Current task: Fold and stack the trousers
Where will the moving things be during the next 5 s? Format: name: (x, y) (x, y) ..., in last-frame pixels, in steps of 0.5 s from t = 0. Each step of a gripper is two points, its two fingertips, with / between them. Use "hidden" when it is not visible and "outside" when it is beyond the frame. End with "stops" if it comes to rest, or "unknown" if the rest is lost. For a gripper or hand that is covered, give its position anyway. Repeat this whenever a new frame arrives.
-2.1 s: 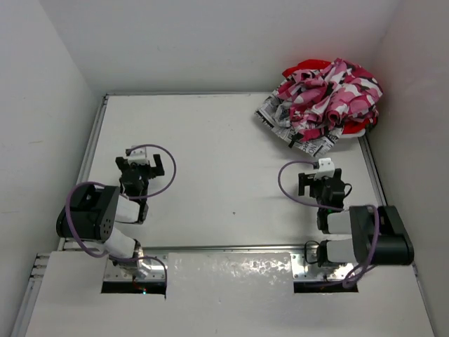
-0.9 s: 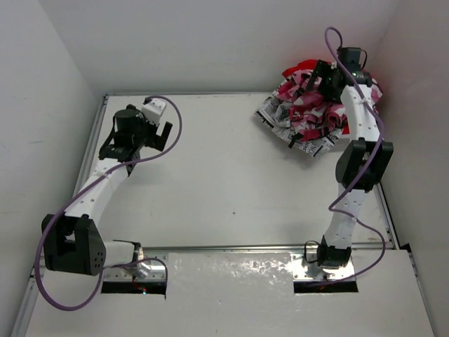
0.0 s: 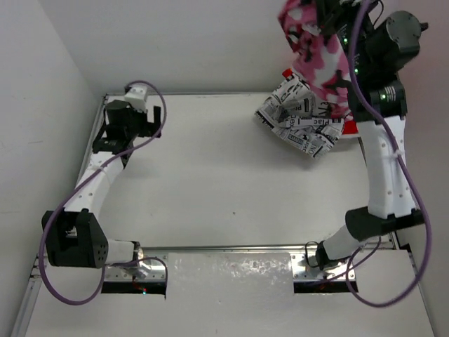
pink camouflage trousers: (325, 51) (242, 98) (205, 152) (188, 175) (209, 197) (210, 201) (200, 200) (173, 186) (160, 151) (129, 142) (175, 172)
robot's left gripper: (131, 118)/(156, 121) (67, 92)/(93, 81) (64, 94)/(89, 83) (124, 91)/(144, 95) (222, 135)/(233, 152) (245, 166)/(252, 184) (221, 176)/(222, 176) (153, 152)/(153, 152) (128, 99)/(128, 99) (86, 52)/(87, 53) (233, 156)/(238, 163)
robot's right gripper: outside (207, 26)/(208, 26) (140, 129)/(140, 129) (187, 153)/(188, 153) (249, 198)/(249, 197) (257, 206)/(257, 205) (247, 193)/(248, 193) (213, 161)/(213, 161) (200, 117)/(201, 116) (165, 117)/(165, 116) (253, 162)/(272, 160)

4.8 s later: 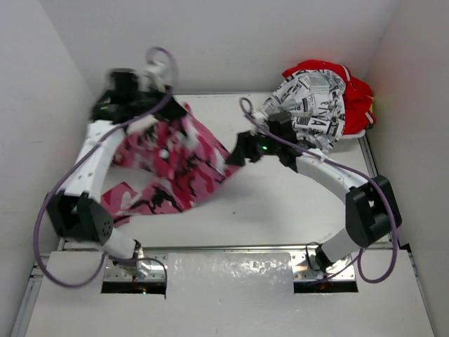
pink camouflage trousers: (167, 168) (188, 177) (188, 177) (188, 177) (198, 159) (192, 162) (188, 166) (188, 166) (186, 165) (191, 164) (198, 166)
robot's left gripper: (186, 112)/(189, 114) (150, 112)/(166, 120) (91, 210)/(113, 215) (106, 209)/(113, 212) (88, 160)/(88, 160) (90, 130)/(90, 130) (110, 167)/(110, 167) (99, 169)/(99, 169) (95, 169)/(95, 169) (116, 156)/(116, 156) (119, 162)/(119, 162)
robot's right gripper: (227, 160)/(237, 155) (245, 138)/(250, 136) (193, 169)/(208, 155) (207, 169)/(207, 169) (242, 110)/(242, 110) (245, 90)/(245, 90) (193, 129)/(211, 119) (240, 158)/(245, 155) (233, 183)/(237, 182) (264, 135)/(264, 135) (204, 209)/(210, 188)

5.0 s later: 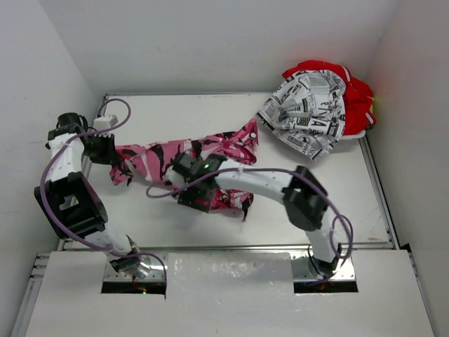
pink camouflage trousers: (198, 167) (197, 168) (195, 168) (199, 165) (203, 163) (204, 163) (203, 164) (191, 170) (194, 172) (196, 173) (213, 181)
robot's left gripper: (119, 162)/(119, 162) (116, 164)/(116, 164) (111, 166)/(111, 166) (72, 139)/(85, 140) (84, 192)/(95, 198) (86, 184)/(100, 197) (99, 183)/(99, 183) (45, 144)/(45, 144) (68, 166)/(68, 166) (71, 169)/(71, 169) (69, 197)/(69, 197)
robot's right gripper: (204, 204)/(210, 184) (237, 185)/(252, 179) (236, 200)/(236, 200) (269, 161)/(269, 161) (278, 142)/(278, 142) (280, 145)/(280, 145) (287, 142)/(287, 142) (308, 128)/(308, 128) (271, 193)/(290, 194) (270, 199)/(270, 199) (312, 172)/(312, 172)

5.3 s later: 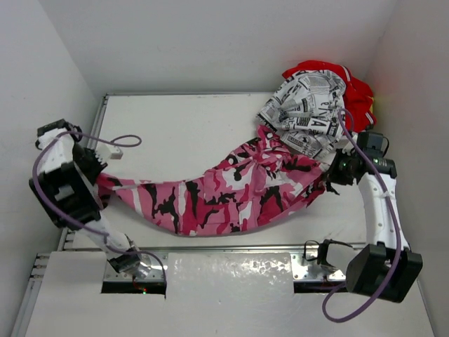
pink camouflage trousers: (230, 190) (230, 190) (229, 191) (229, 191) (229, 192) (224, 177) (232, 181) (233, 182) (233, 177) (226, 174) (234, 182)
robot's left gripper: (92, 187)/(92, 187) (94, 165)/(105, 171) (79, 179)/(95, 192) (76, 170)/(91, 186) (95, 185)/(95, 185) (57, 187)/(57, 187) (49, 200)/(49, 201) (78, 172)/(79, 172) (93, 137)/(94, 137) (65, 134)/(65, 134) (76, 161)/(76, 161)
robot's right gripper: (324, 177)/(324, 177) (329, 172)/(329, 172) (328, 173)/(328, 173) (329, 172)/(329, 172) (329, 171)/(329, 171) (348, 147)/(348, 147) (364, 138)/(364, 138) (342, 143)/(342, 143) (333, 149)/(333, 149) (331, 145)/(357, 152) (224, 120)/(242, 106)

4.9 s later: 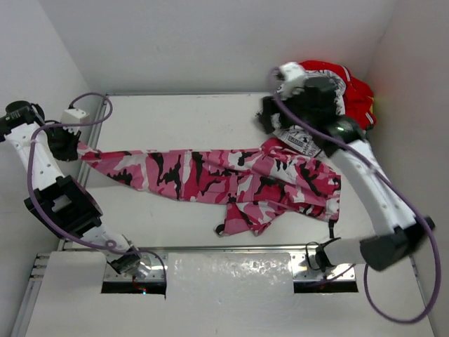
pink camouflage trousers: (234, 182) (234, 183) (235, 184) (242, 194) (229, 193) (231, 190) (231, 191) (231, 191) (230, 191) (232, 191) (237, 192)
robot's left gripper: (76, 157)/(76, 157) (78, 169)/(78, 169) (77, 171)/(77, 171) (67, 194)/(67, 194) (77, 178)/(79, 179) (86, 163)/(97, 163) (84, 204)/(96, 201) (87, 208)/(98, 205) (95, 210)/(95, 210) (77, 203)/(77, 203) (58, 199)/(58, 199)
robot's right gripper: (257, 118)/(279, 107) (194, 166)/(208, 152) (201, 165)/(201, 165) (216, 180)/(216, 180) (213, 165)/(213, 165) (221, 153)/(227, 150) (230, 136)/(250, 128) (332, 171)/(351, 186) (325, 208)/(341, 224) (342, 205)/(342, 205) (369, 176)/(369, 176)

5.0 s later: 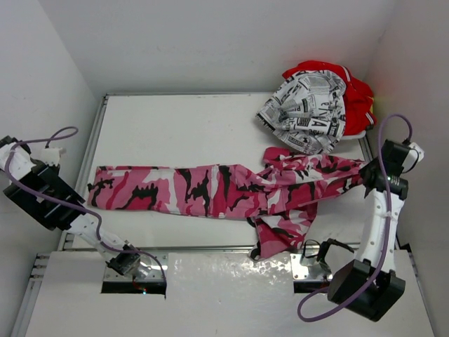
pink camouflage trousers: (237, 192) (243, 193) (244, 194) (244, 194) (234, 192) (205, 189) (194, 193) (194, 193) (195, 194) (208, 201) (226, 211)
robot's left gripper: (57, 199)/(57, 199) (75, 200)/(80, 202) (86, 188)/(91, 189) (89, 190)/(94, 191) (88, 185)/(94, 186) (86, 166)/(91, 167) (142, 136)/(146, 139) (152, 144)/(156, 146) (150, 150)/(155, 152) (150, 182)/(153, 183) (144, 191)/(145, 192)
robot's right gripper: (370, 174)/(370, 174) (365, 168)/(382, 188) (261, 137)/(282, 131) (262, 156)/(279, 145) (275, 168)/(275, 168) (251, 141)/(251, 141) (259, 201)/(275, 192) (218, 115)/(237, 109) (217, 153)/(219, 152) (294, 144)/(294, 144) (350, 193)/(359, 200)

